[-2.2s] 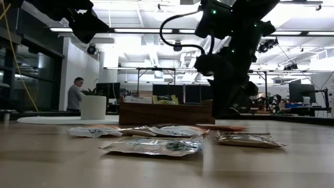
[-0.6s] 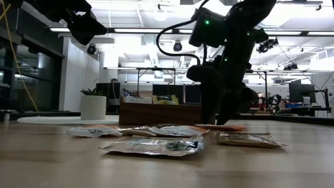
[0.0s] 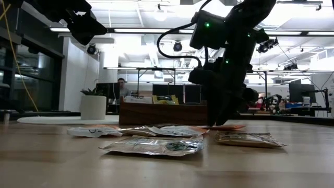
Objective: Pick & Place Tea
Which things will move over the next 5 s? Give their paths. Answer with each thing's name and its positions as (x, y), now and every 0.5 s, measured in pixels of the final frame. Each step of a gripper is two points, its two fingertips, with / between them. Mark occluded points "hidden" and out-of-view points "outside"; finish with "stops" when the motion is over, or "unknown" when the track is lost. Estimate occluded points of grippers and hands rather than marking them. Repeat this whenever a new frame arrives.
white and orange tea packet: (221, 127) (221, 123) (224, 114) (206, 70) (186, 24) (176, 2) (170, 3) (164, 5) (163, 4) (159, 4) (152, 22)
robot's left gripper: (106, 29)/(91, 7) (106, 29)/(91, 7) (107, 29)/(92, 7) (115, 22)/(104, 0) (129, 8)/outside (138, 15)/outside (145, 5)/outside (145, 5)/outside (145, 4)/outside outside (145, 2)/(145, 2)
robot's right gripper: (219, 140)/(226, 140) (223, 140)/(223, 140) (218, 117)/(218, 117) (201, 72)/(201, 72) (177, 19)/(177, 19) outside outside outside outside outside outside

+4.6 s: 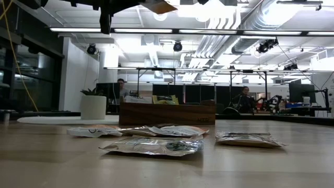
white and orange tea packet: (158, 5) (151, 27) (144, 49) (137, 70) (144, 87) (136, 98) stops
robot's left gripper: outside (145, 3)/(145, 3) (137, 35)/(137, 35) (132, 62)/(132, 62) (139, 78)/(139, 78) (131, 89)/(131, 89) (132, 89)/(132, 89) (137, 78)/(139, 77) (114, 63)/(112, 62) (69, 72)/(63, 70) (58, 73)/(52, 69)
robot's right gripper: outside outside outside outside outside outside outside outside outside/(176, 16) (121, 37)/(128, 61) (113, 79)/(117, 82)

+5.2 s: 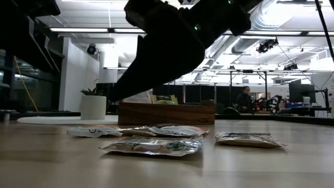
white and orange tea packet: (95, 131) (94, 131) (89, 129) (92, 97) (97, 58) (98, 7) hidden (86, 1) (98, 35) (110, 46) (125, 24)
robot's left gripper: (59, 73)/(52, 69) (59, 72)/(54, 68) (59, 72)/(54, 68) (59, 73)/(53, 68) (60, 70)/(51, 64) (82, 32)/(63, 18) outside (82, 9)/outside (71, 21)/outside (75, 31)/(56, 6) (87, 33)/(82, 10)
robot's right gripper: (110, 95)/(115, 95) (108, 127)/(113, 122) (111, 146)/(116, 142) (114, 142)/(115, 142) (109, 61)/(109, 62) outside outside outside (114, 0)/(114, 0) (126, 42)/(126, 42) (140, 18)/(140, 18)

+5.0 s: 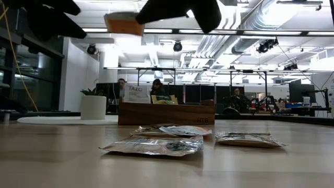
white and orange tea packet: (125, 24) (134, 4) (132, 11) (131, 12) (129, 9) (131, 6) (134, 4) (134, 2) (131, 2) (128, 1) (125, 1)
robot's left gripper: (87, 33)/(82, 10) (122, 14)/outside (126, 6)/outside (125, 13)/outside (123, 21)/outside (122, 19)/(123, 11) (123, 16)/(123, 16) (121, 15)/(121, 15) (125, 9)/(125, 9) (115, 9)/(115, 9) (114, 10)/(114, 10)
robot's right gripper: (140, 18)/(140, 18) (146, 14)/(146, 14) (149, 19)/(149, 19) (146, 16)/(146, 16) (144, 12)/(144, 12) (144, 12)/(144, 12) (144, 4)/(144, 4) outside outside outside outside

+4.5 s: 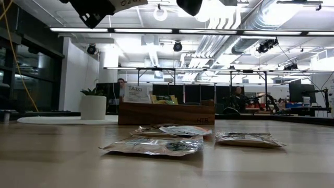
robot's left gripper: (115, 9)/(115, 9) (114, 10)/(114, 10) (108, 11)/(108, 11) (108, 12)/(108, 12) (109, 11)/(109, 11) (109, 11)/(109, 11) outside outside outside outside outside

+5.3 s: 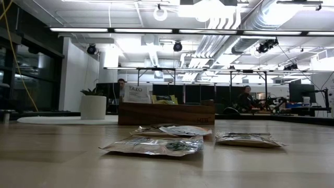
white and orange tea packet: hidden hidden hidden hidden hidden hidden hidden (156, 72) (143, 88) (140, 91) (139, 98)
robot's left gripper: outside outside outside outside outside (151, 9)/(151, 9) (162, 46)/(162, 46) (161, 63)/(161, 63) (153, 79)/(153, 79) (145, 82)/(145, 82) (148, 85)/(148, 85)

